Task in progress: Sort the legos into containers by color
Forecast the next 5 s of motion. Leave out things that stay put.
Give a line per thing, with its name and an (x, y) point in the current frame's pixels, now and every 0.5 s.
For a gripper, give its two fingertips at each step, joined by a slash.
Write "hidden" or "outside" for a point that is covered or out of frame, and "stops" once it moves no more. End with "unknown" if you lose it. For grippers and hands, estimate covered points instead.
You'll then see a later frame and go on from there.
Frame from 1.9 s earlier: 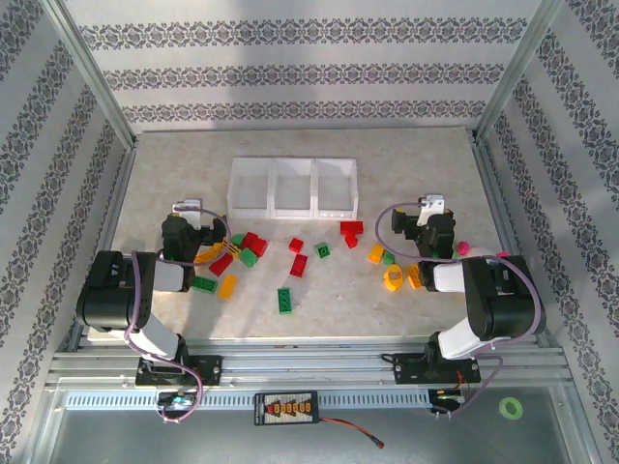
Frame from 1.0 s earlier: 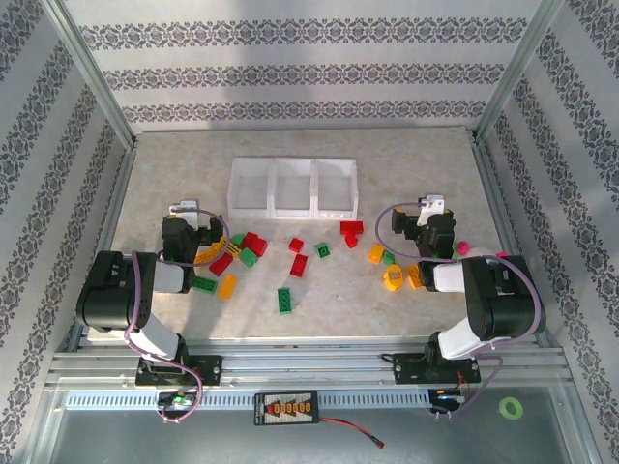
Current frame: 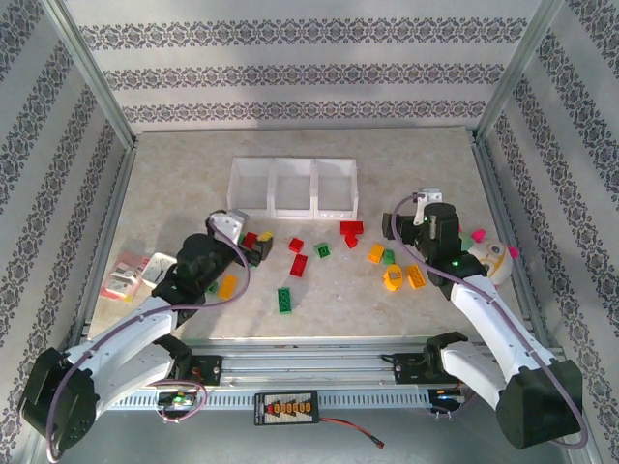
rounded yellow lego: (393, 277) (393, 277) (393, 277) (393, 277) hidden hidden (335, 198) stops
robot's left gripper: (236, 213)/(268, 231) (289, 247)/(307, 280) (293, 250)/(309, 286) (294, 251)/(309, 286) (289, 253)/(305, 287) (277, 247)/(299, 277) (269, 246)/(294, 272) (258, 244)/(287, 267) (234, 244)/(270, 252) (258, 284)/(290, 287) (275, 301)/(294, 303)
robot's right gripper: (390, 215)/(426, 214) (369, 264)/(403, 264) (379, 275)/(404, 277) (383, 277)/(400, 278) (376, 264)/(389, 265) (338, 198)/(350, 198) (328, 189)/(340, 188) (324, 187)/(349, 185) (314, 210)/(345, 200) (349, 224)/(382, 220) (353, 225)/(387, 223)

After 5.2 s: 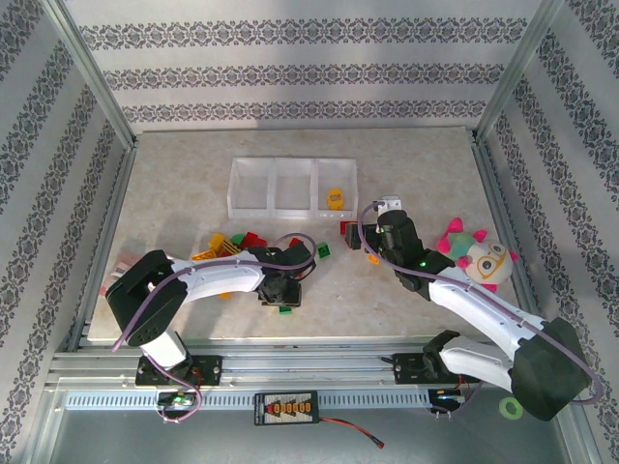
long green lego: (284, 301) (283, 285) (285, 234) (291, 190) (296, 190) (297, 198) hidden (297, 198) stops
robot's left gripper: (278, 301)/(293, 302) (279, 292)/(290, 293) (278, 227)/(288, 226) (286, 184)/(295, 184) (288, 189)/(300, 189) (277, 178)/(310, 180) (297, 200)/(322, 221) (304, 217)/(323, 247) (299, 218)/(319, 248) (293, 219)/(315, 249) (259, 227)/(288, 251)
robot's right gripper: (353, 225)/(387, 222) (352, 224)/(385, 222) (353, 218)/(387, 219) (352, 212)/(385, 213) (359, 209)/(392, 212) (364, 216)/(396, 221) (363, 234)/(396, 238) (351, 235)/(381, 238) (342, 240)/(359, 239) (344, 240)/(351, 239) (290, 195)/(296, 194)

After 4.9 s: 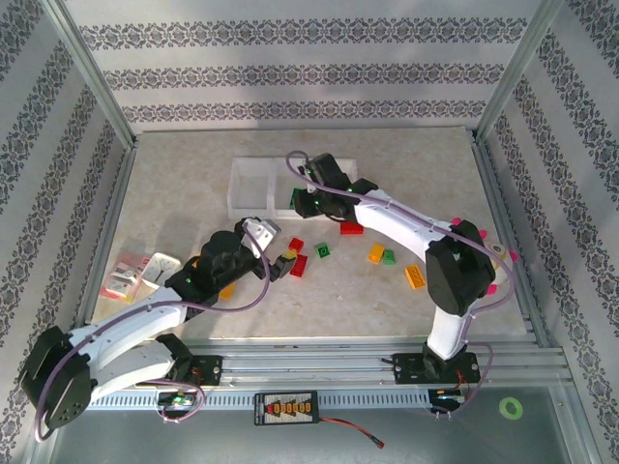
small red lego: hidden hidden (259, 187) (255, 184) (248, 180) (245, 179) (245, 179) (245, 179) hidden hidden hidden
robot's left gripper: (266, 225)/(293, 250) (241, 233)/(273, 251) (236, 234)/(269, 251) (231, 235)/(265, 247) (257, 243)/(288, 252) (285, 257)/(309, 264) (296, 267)/(306, 270) (289, 245)/(299, 247) (252, 193)/(262, 194) (249, 184)/(259, 185) (241, 179)/(269, 182)
robot's right gripper: (300, 204)/(307, 203) (258, 180)/(263, 179) (248, 177)/(260, 175) (256, 178)/(283, 171) (322, 210)/(352, 207) (343, 227)/(374, 226) (347, 226)/(378, 227) (346, 225)/(376, 226) (344, 225)/(375, 226) (344, 223)/(376, 225) (355, 223)/(387, 226)

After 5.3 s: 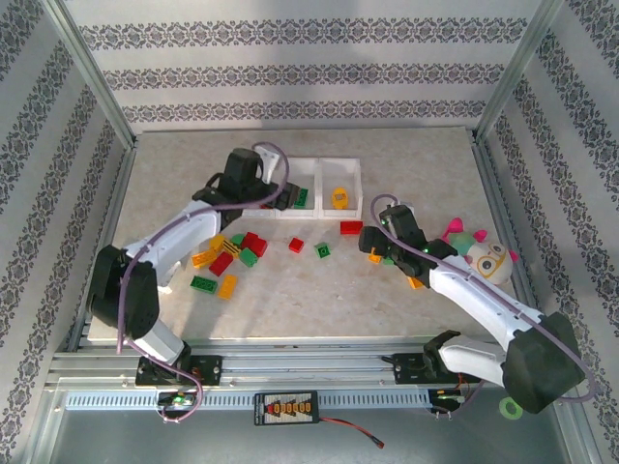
long yellow lego: (415, 276) (415, 276) (406, 279) (395, 287) (390, 290) (386, 288) hidden hidden (330, 188) stops
robot's left gripper: (264, 177)/(293, 189) (316, 217)/(331, 248) (323, 222)/(335, 255) (324, 221)/(336, 255) (325, 220)/(337, 254) (326, 221)/(337, 255) (304, 231)/(320, 263) (277, 229)/(302, 255) (269, 230)/(296, 252) (256, 231)/(287, 246) (260, 239)/(288, 257)
robot's right gripper: (368, 235)/(400, 240) (382, 250)/(415, 258) (384, 264)/(412, 273) (383, 276)/(405, 281) (372, 286)/(399, 291) (379, 290)/(390, 292) (367, 246)/(376, 248) (337, 186)/(346, 187) (326, 179)/(345, 179) (319, 194)/(347, 190) (313, 243)/(337, 236)

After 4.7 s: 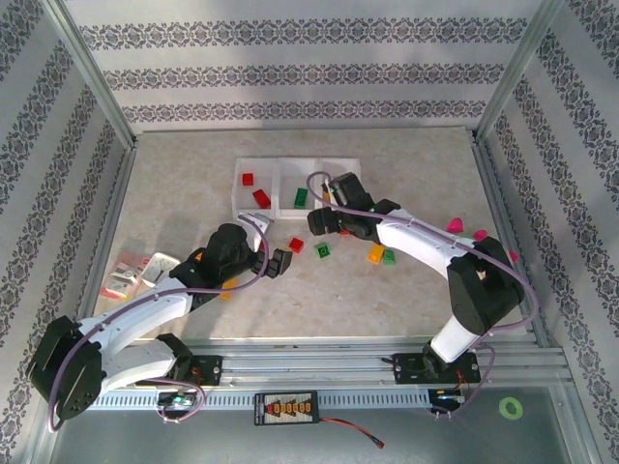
small green lego: (322, 250) (322, 250) (323, 250) hidden hidden hidden (300, 191) hidden (300, 191) stops
robot's left gripper: (259, 235)/(288, 251) (261, 239)/(289, 258) (261, 241)/(288, 260) (260, 242)/(287, 261) (260, 241)/(288, 260) (260, 238)/(289, 255) (272, 229)/(302, 241) (285, 238)/(305, 246) (293, 242)/(303, 246) (287, 224)/(296, 226) (252, 194)/(261, 195)
robot's right gripper: (315, 220)/(342, 214) (314, 249)/(334, 243) (318, 246)/(328, 244) (314, 214)/(323, 212) (293, 182)/(302, 180) (293, 186)/(319, 181) (336, 225)/(368, 218) (347, 250)/(378, 241) (348, 252)/(379, 241) (342, 243)/(372, 232) (332, 237)/(362, 225)

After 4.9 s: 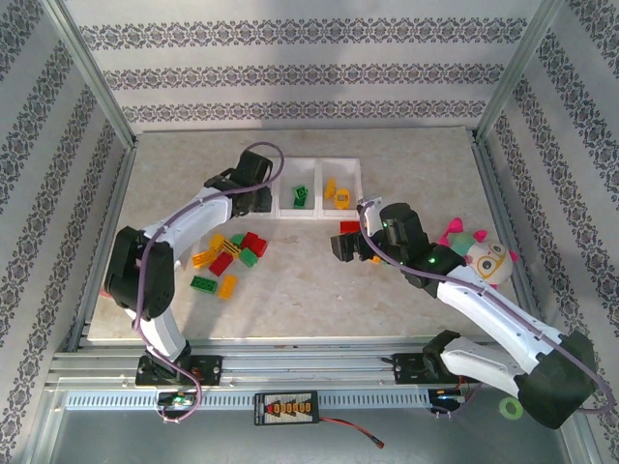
long red lego: (352, 227) (352, 227) (352, 227) hidden hidden (350, 228) hidden hidden hidden (258, 194) (258, 194)
robot's left gripper: (254, 200)/(263, 201) (252, 185)/(262, 185) (236, 177)/(266, 180) (267, 205)/(295, 227) (281, 225)/(303, 253) (284, 225)/(305, 254) (280, 231)/(301, 260) (249, 234)/(277, 258) (234, 234)/(266, 254) (247, 238)/(274, 262) (280, 245)/(300, 274)
robot's right gripper: (334, 238)/(364, 226) (326, 230)/(355, 218) (337, 219)/(369, 211) (345, 227)/(378, 229) (337, 227)/(369, 228) (340, 228)/(361, 229) (329, 231)/(349, 230) (274, 194)/(294, 191) (254, 181)/(275, 178) (263, 182)/(294, 176) (343, 214)/(376, 217)

